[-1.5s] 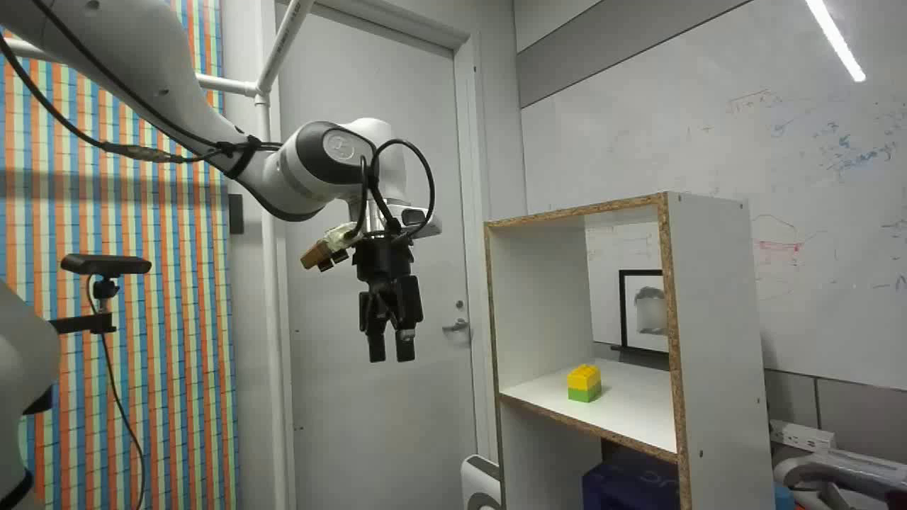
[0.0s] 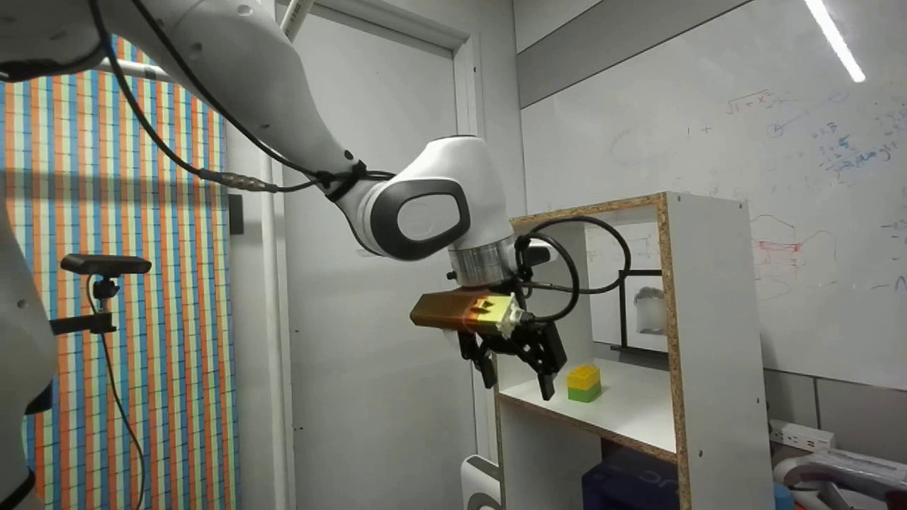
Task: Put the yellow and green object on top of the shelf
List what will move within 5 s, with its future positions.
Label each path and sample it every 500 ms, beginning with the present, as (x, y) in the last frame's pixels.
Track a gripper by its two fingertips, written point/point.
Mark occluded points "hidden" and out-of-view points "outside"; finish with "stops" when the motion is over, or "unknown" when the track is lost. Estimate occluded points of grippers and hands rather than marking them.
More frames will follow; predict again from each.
yellow and green block: (584, 382) (584, 382) (584, 382) (574, 385) (530, 395) (481, 323) (483, 176) (519, 184) (555, 193) (584, 200) (584, 200)
gripper: (547, 396)/(493, 387) (575, 398)/(526, 386) (597, 397)/(550, 386) (592, 394)/(571, 389) (537, 410)/(520, 402) (485, 335)/(472, 328) (489, 187)/(480, 184) (563, 182)/(554, 178) (586, 205)/(574, 199) (493, 182)/(484, 180) (388, 221)/(387, 221)

